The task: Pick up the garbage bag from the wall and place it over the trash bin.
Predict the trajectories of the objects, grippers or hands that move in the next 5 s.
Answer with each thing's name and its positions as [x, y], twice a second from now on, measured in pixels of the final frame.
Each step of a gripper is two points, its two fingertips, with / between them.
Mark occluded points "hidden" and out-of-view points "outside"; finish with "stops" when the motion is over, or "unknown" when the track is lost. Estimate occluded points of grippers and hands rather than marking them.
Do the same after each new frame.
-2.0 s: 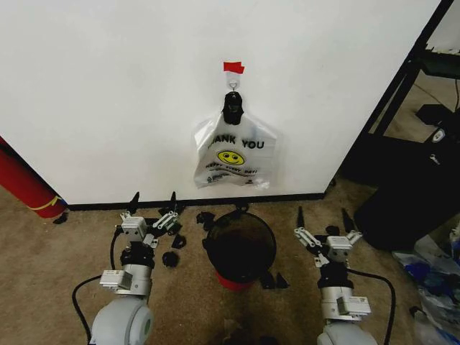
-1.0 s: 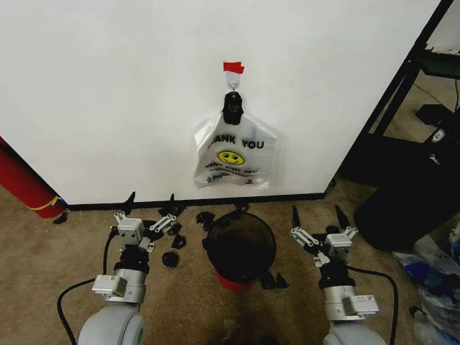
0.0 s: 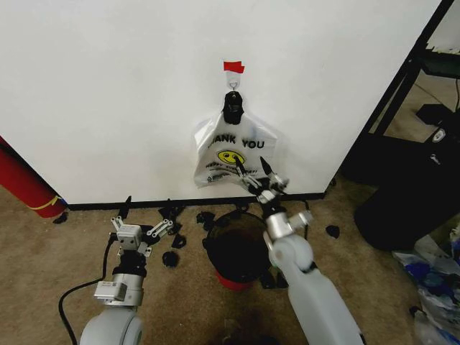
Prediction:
translucent smiley plastic bag with blue handles: [235, 151] [235, 151] [235, 151] [235, 151] [235, 151] [235, 151] [235, 151] [235, 151] [234, 150] [233, 149] [244, 153]
robot's right gripper: [257, 157]/[237, 157] [241, 133]/[221, 131] [238, 127]/[221, 124] [236, 123]/[224, 121] [236, 121]/[222, 118] [231, 118]/[229, 118] [233, 120]/[232, 120] [232, 122]/[232, 122] [234, 133]/[234, 133] [244, 172]/[244, 172] [262, 208]/[262, 208]

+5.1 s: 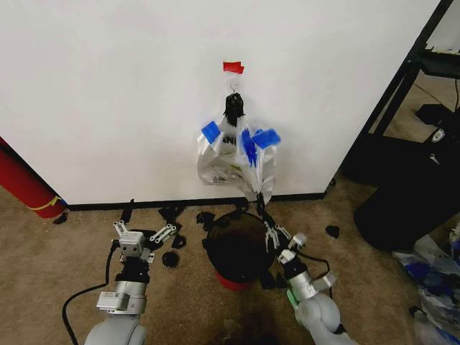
translucent smiley plastic bag with blue handles: [247, 154] [252, 160] [250, 172] [247, 176] [244, 171] [245, 170] [242, 168] stops
robot's left gripper: [133, 201]/[170, 203] [129, 199]/[166, 201] [130, 198]/[167, 200] [125, 197]/[163, 199] [133, 194]/[170, 197] [150, 168]/[185, 177] [150, 173]/[183, 180] [145, 174]/[179, 181] [141, 176]/[176, 183] stops
robot's right gripper: [262, 214]/[262, 214] [259, 233]/[259, 233] [260, 251]/[260, 251] [262, 264]/[262, 264] [269, 226]/[269, 226] [263, 224]/[263, 224] [278, 241]/[273, 246] [291, 195]/[271, 206] [264, 176]/[247, 192] [259, 178]/[253, 183] [258, 182]/[258, 182]

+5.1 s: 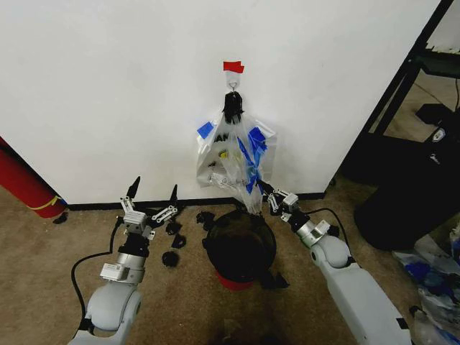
translucent smiley plastic bag with blue handles: [243, 165] [249, 166] [254, 163] [254, 164] [253, 164] [252, 164] [254, 165] [255, 165] stops
robot's left gripper: [140, 179]/[174, 186] [144, 178]/[179, 185] [157, 186]/[191, 196] [186, 171]/[218, 189] [219, 171]/[245, 193] [229, 173]/[252, 197] [233, 176]/[251, 201] [243, 172]/[260, 198] [248, 174]/[261, 195] [251, 181]/[255, 188] [249, 181]/[258, 193]
robot's right gripper: [260, 183]/[260, 183] [273, 175]/[273, 175] [281, 166]/[281, 166] [273, 169]/[273, 169] [272, 168]/[272, 168] [270, 176]/[270, 176] [274, 178]/[274, 178] [282, 175]/[282, 175] [282, 176]/[282, 176] [282, 178]/[282, 178] [280, 180]/[280, 180]

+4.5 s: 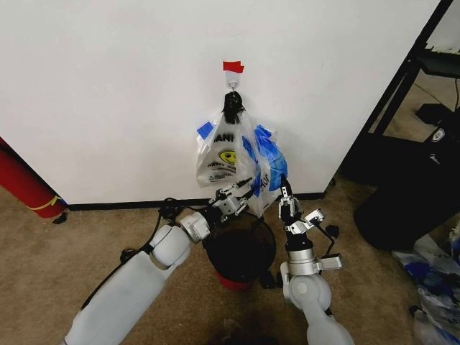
translucent smiley plastic bag with blue handles: [259, 165] [258, 165] [257, 165] [254, 166] [250, 168] [247, 170] [238, 193] [231, 231] [238, 224] [239, 232] [237, 234]
robot's left gripper: [251, 181]/[255, 188] [249, 181]/[258, 193] [250, 182]/[259, 196] [248, 187]/[249, 188] [229, 176]/[229, 176] [212, 174]/[212, 174] [186, 182]/[186, 182] [183, 195]/[184, 195] [194, 206]/[194, 206] [196, 222]/[196, 222] [198, 230]/[198, 230]
robot's right gripper: [282, 178]/[282, 178] [280, 180]/[280, 180] [279, 180]/[279, 180] [283, 179]/[283, 179] [297, 183]/[297, 183] [300, 200]/[300, 200] [291, 230]/[291, 230] [293, 232]/[293, 232] [295, 222]/[295, 222] [282, 241]/[282, 241] [277, 241]/[277, 241]

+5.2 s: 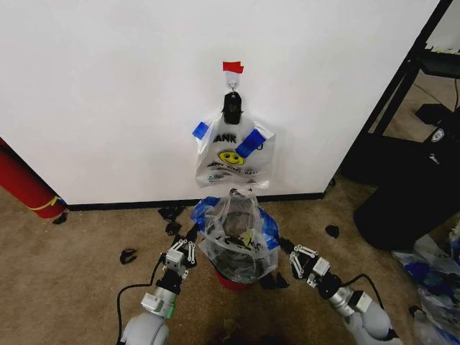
translucent smiley plastic bag with blue handles: [236, 234] [236, 235] [236, 237] [236, 241] [238, 247] [237, 240] [238, 220] [236, 212] [236, 224] [240, 242] [240, 246]
robot's left gripper: [197, 224]/[197, 224] [197, 241]/[197, 241] [195, 247]/[195, 247] [192, 259]/[192, 259] [192, 265]/[192, 265] [194, 245]/[194, 245] [189, 207]/[189, 207] [180, 197]/[180, 197] [188, 233]/[188, 234] [206, 265]/[206, 265] [191, 262]/[191, 262]
robot's right gripper: [277, 237]/[277, 238] [272, 245]/[272, 245] [275, 250]/[275, 250] [286, 275]/[286, 275] [284, 294]/[284, 294] [285, 265]/[285, 265] [292, 220]/[292, 220] [296, 217]/[296, 218] [284, 254]/[284, 255] [293, 284]/[293, 284] [294, 285]/[294, 285]

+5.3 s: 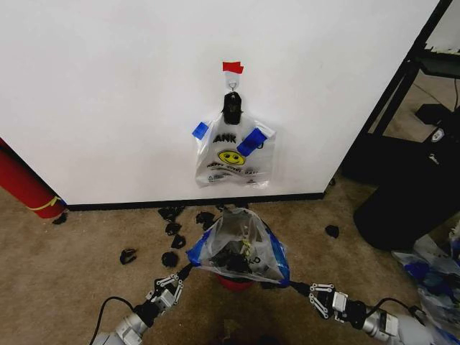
translucent smiley plastic bag with blue handles: [240, 247] [241, 259] [241, 257] stops
robot's left gripper: [191, 265]/[192, 265] [193, 266]/[193, 266] [189, 264]/[189, 264] [192, 270]/[192, 270] [189, 273]/[190, 275] [199, 279]/[204, 301] [190, 222]/[205, 258] [190, 180]/[206, 206] [219, 188]/[232, 209] [229, 202]/[241, 222] [235, 205]/[245, 224]
robot's right gripper: [290, 285]/[290, 286] [287, 307]/[287, 307] [292, 289]/[292, 289] [301, 263]/[301, 263] [296, 265]/[296, 265] [302, 274]/[297, 287] [329, 223]/[310, 253] [376, 164]/[332, 173] [421, 159]/[369, 155] [414, 166]/[365, 163] [406, 171]/[358, 168]

